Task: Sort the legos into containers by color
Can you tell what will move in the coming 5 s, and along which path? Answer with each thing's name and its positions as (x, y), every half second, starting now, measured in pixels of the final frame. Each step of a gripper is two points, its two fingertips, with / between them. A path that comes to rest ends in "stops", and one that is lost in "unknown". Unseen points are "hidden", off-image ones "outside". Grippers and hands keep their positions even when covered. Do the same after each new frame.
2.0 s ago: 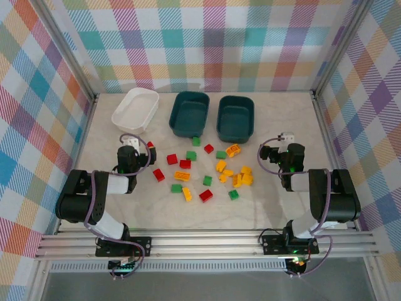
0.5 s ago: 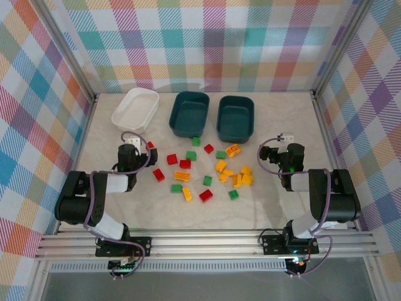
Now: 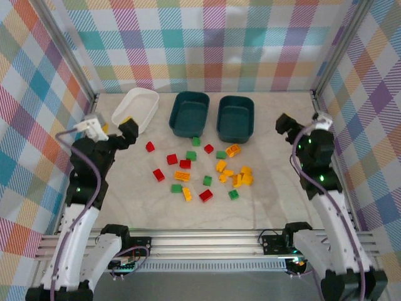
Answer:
white container: (135, 110) (135, 110) (135, 110) (135, 110) (135, 110) (135, 110) (135, 110) (136, 111) (143, 112) (163, 115) (165, 114)
teal container: (189, 114) (189, 114) (189, 114) (189, 114) (189, 114) (189, 114) (189, 114) (189, 114) (191, 114) (198, 114) (200, 115)
rounded yellow lego: (233, 150) (233, 150) (233, 150) hidden hidden hidden (226, 120) (229, 119) (234, 117) stops
robot's left gripper: (109, 123)/(131, 118) (120, 176)/(134, 159) (131, 182)/(143, 165) (132, 182)/(144, 165) (131, 184)/(143, 167) (131, 184)/(143, 167) (135, 126)/(149, 113) (141, 114)/(151, 105) (153, 118)/(163, 110) (179, 116)/(188, 108) (176, 117)/(189, 107)
robot's right gripper: (284, 115)/(305, 125) (261, 153)/(276, 161) (230, 149)/(249, 156) (229, 146)/(247, 156) (228, 150)/(240, 157) (232, 156)/(237, 157) (226, 124)/(232, 125) (232, 119)/(249, 120) (245, 121)/(260, 123) (240, 124)/(252, 126) (240, 123)/(255, 125)

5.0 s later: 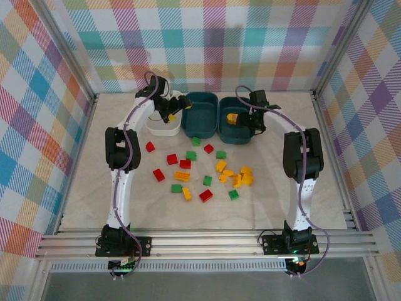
robot's left gripper: (176, 117)/(189, 107) (163, 122)/(177, 110) (153, 176)/(167, 163) (150, 184)/(164, 171) (149, 184)/(163, 171) (151, 185)/(166, 172) (154, 186)/(169, 173) (152, 182)/(166, 169) (142, 193)/(154, 179) stops
robot's right gripper: (241, 123)/(255, 125) (231, 141)/(248, 141) (223, 194)/(240, 189) (229, 202)/(244, 195) (228, 197)/(234, 194) (216, 187)/(232, 183) (216, 187)/(231, 186) (222, 196)/(236, 195) (221, 195)/(235, 194) (211, 182)/(225, 182) (209, 180)/(222, 180)

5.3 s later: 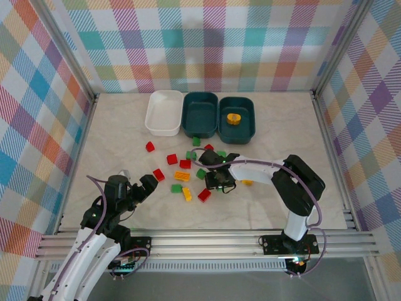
green lego brick: (219, 185) (221, 185) hidden hidden hidden (201, 123) stops
red lego brick: (159, 175) (159, 175) (159, 175) (158, 175) (158, 175) (158, 175) hidden hidden hidden hidden (165, 122)
robot's left gripper: (141, 195)/(155, 181) (141, 194)/(155, 181) (147, 194)/(162, 180) (148, 185)/(164, 172) (153, 168)/(168, 159) (151, 176)/(164, 168) (154, 180)/(169, 171) (155, 178)/(161, 174) (155, 129)/(160, 125) (156, 120)/(163, 117) (154, 124)/(172, 114)
robot's right gripper: (211, 185)/(223, 183) (215, 183)/(222, 181) (204, 120)/(210, 120) (197, 115)/(210, 114) (211, 147)/(224, 147) (214, 152)/(227, 153) (215, 155)/(227, 156) (214, 156)/(227, 157) (219, 159)/(231, 160) (225, 154)/(239, 156) (234, 153)/(250, 156)

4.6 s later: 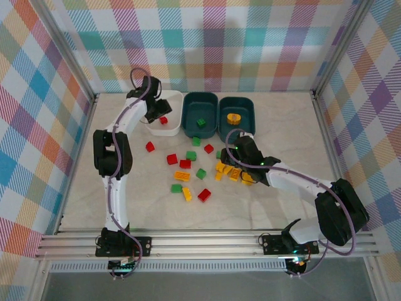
yellow lego brick: (246, 171) (246, 171) hidden hidden hidden hidden hidden hidden (238, 126) stops
robot's left gripper: (156, 118)/(167, 112) (155, 135)/(172, 124) (164, 170)/(181, 160) (160, 164)/(178, 155) (160, 167)/(177, 158) (161, 174)/(179, 165) (163, 172)/(181, 164) (152, 162)/(170, 151) (145, 167)/(160, 154) (157, 159)/(171, 149) (164, 159)/(179, 154)
robot's right gripper: (225, 153)/(240, 155) (238, 153)/(253, 157) (239, 169)/(252, 172) (242, 168)/(251, 170) (237, 152)/(246, 153) (239, 159)/(254, 161) (242, 160)/(252, 162) (235, 125)/(244, 126) (234, 121)/(248, 124) (236, 153)/(250, 156) (236, 153)/(250, 156)

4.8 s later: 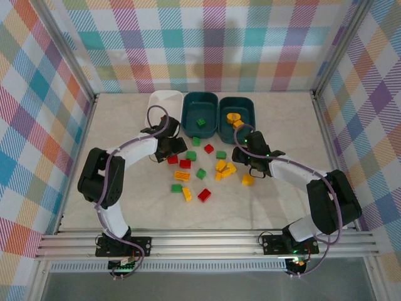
green lego brick: (191, 156) (191, 156) (191, 156) (191, 156) (191, 156) (191, 156) hidden hidden hidden hidden (209, 111)
red lego brick: (172, 159) (170, 160) (169, 142) (168, 114) (170, 117) (174, 111) (174, 111) hidden hidden hidden (174, 111)
robot's left gripper: (165, 157)/(181, 149) (164, 160)/(176, 157) (166, 153)/(174, 151) (161, 111)/(168, 107) (162, 119)/(178, 111) (186, 146)/(203, 147) (184, 155)/(198, 157) (191, 152)/(199, 153) (198, 118)/(206, 118) (195, 113)/(213, 111) (172, 138)/(193, 134)
robot's right gripper: (237, 154)/(251, 157) (236, 153)/(249, 157) (235, 154)/(248, 158) (237, 153)/(251, 157) (237, 151)/(251, 155) (237, 152)/(251, 156) (238, 153)/(253, 157) (239, 153)/(254, 157) (245, 151)/(259, 157) (243, 152)/(258, 157) (231, 155)/(246, 158)

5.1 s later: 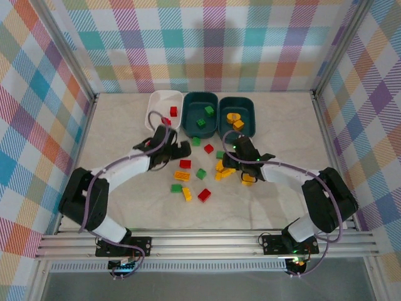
long yellow lego brick: (231, 167) hidden hidden (236, 166) (236, 166) (236, 166) hidden hidden hidden (244, 130) (244, 130)
robot's left gripper: (166, 153)/(186, 149) (156, 171)/(176, 165) (158, 172)/(177, 166) (161, 172)/(180, 166) (159, 175)/(179, 168) (163, 176)/(183, 170) (164, 173)/(184, 168) (169, 172)/(188, 169) (188, 165)/(203, 168) (197, 168)/(207, 171) (199, 171)/(204, 173)
robot's right gripper: (227, 159)/(242, 161) (226, 166)/(237, 166) (233, 161)/(239, 161) (234, 126)/(240, 127) (231, 151)/(244, 151) (233, 165)/(240, 164) (236, 128)/(240, 128) (238, 119)/(252, 121) (246, 160)/(260, 162) (246, 156)/(260, 159) (246, 156)/(260, 159)

